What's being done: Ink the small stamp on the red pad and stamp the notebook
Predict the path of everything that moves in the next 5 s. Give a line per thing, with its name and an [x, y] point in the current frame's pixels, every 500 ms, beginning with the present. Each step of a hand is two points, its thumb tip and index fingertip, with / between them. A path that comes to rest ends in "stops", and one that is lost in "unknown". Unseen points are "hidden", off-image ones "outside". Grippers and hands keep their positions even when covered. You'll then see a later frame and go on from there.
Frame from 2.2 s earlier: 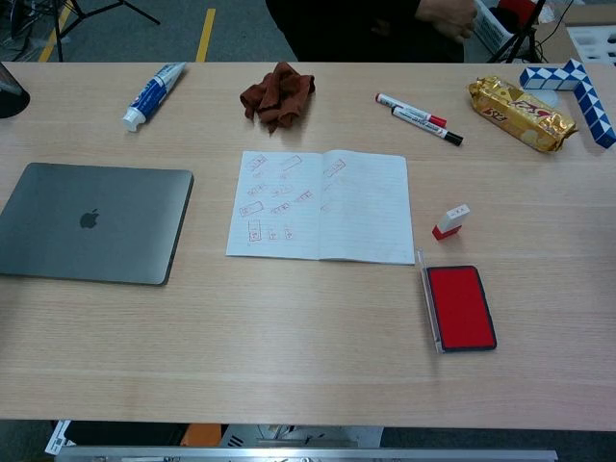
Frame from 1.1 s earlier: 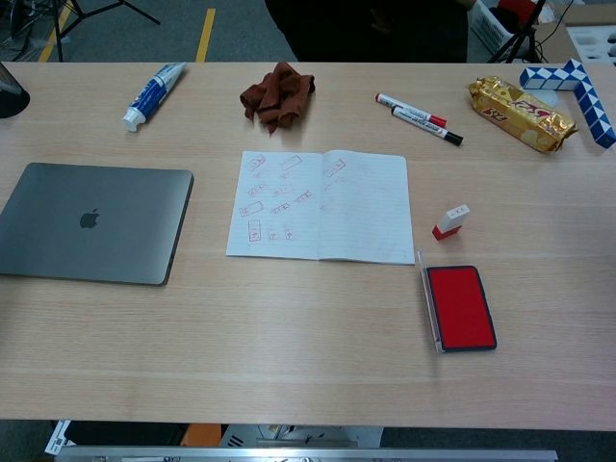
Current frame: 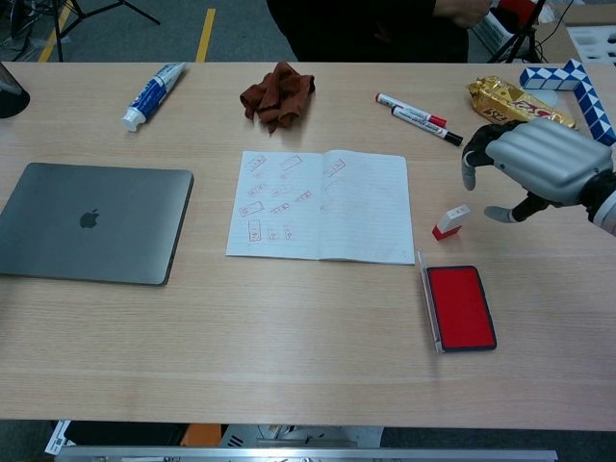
small white and red stamp: [450, 222] [450, 222] [450, 222] [449, 222] [449, 222] [459, 228] [467, 257] [461, 275] [457, 281] [460, 263] [467, 234]
silver robot hand (right): [486, 212]/[470, 188] [472, 219]/[456, 198] [463, 223]/[447, 202] [458, 221]/[446, 206] [457, 220]/[449, 209] [468, 228]/[459, 216] [477, 257]/[466, 246] [470, 274]/[460, 264] [466, 279]/[456, 270] [470, 263]/[460, 252] [477, 234]/[469, 221]

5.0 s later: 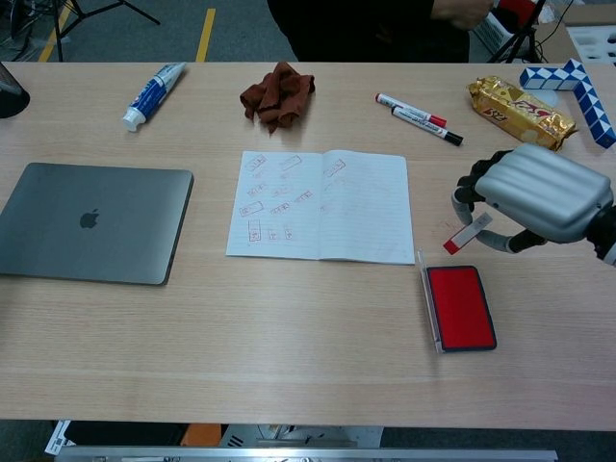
small white and red stamp: [467, 234] [435, 219] [399, 229] [394, 238] [395, 237] [399, 230] [403, 203] [396, 212] stops
silver robot hand (right): [477, 234]/[469, 221] [444, 218]/[434, 207] [407, 227]/[398, 217] [401, 236]/[393, 226] [402, 235]/[394, 226] [407, 229]/[397, 219] [410, 204]/[401, 193] [403, 212]/[394, 201] stops

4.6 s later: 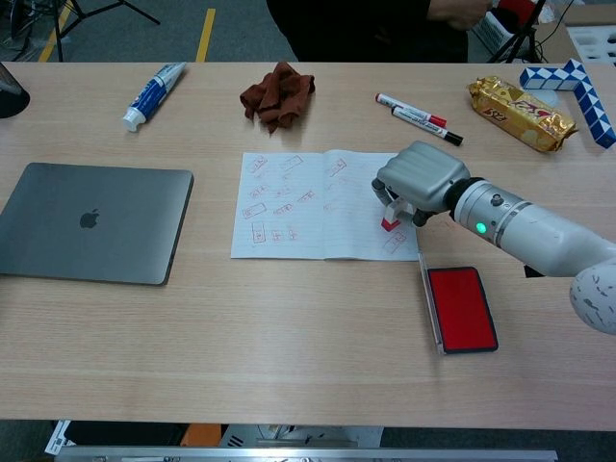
small white and red stamp: [395, 214] [395, 214] [403, 197] [404, 182] [393, 185] [390, 189] [389, 189] [386, 190] [385, 190] [387, 189] [409, 189]
silver robot hand (right): [399, 216]/[390, 205] [400, 215]/[390, 204] [408, 198]/[399, 186] [408, 182]/[400, 170] [398, 185]/[389, 173] [394, 189]/[385, 178] [393, 190]/[384, 178] [391, 191]/[381, 180] [390, 192]/[381, 180] [391, 190]/[382, 178] [414, 190]/[406, 178]

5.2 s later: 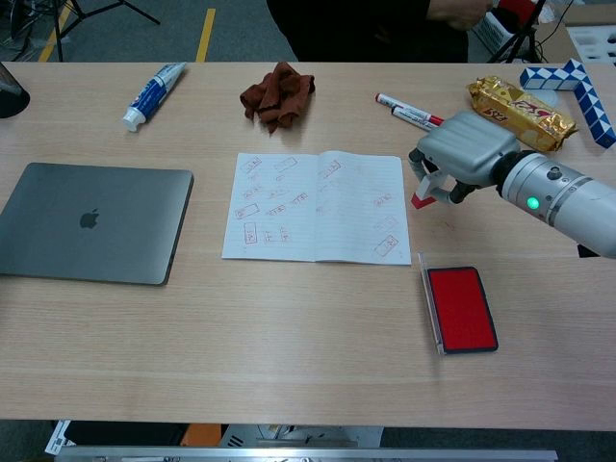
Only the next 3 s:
small white and red stamp: [428, 190] [443, 208] stops
silver robot hand (right): [433, 192]/[424, 179] [448, 209]/[438, 198] [448, 213]/[440, 203] [449, 217]/[441, 206] [444, 212]/[438, 198] [461, 184]/[457, 167] [514, 130]/[508, 115]
human hand (left): [485, 3]/[489, 10] [483, 10]/[488, 18] [469, 39]/[477, 50] [473, 39]/[480, 52] [474, 39]/[482, 51] [473, 35]/[481, 46] [466, 25]/[474, 33]

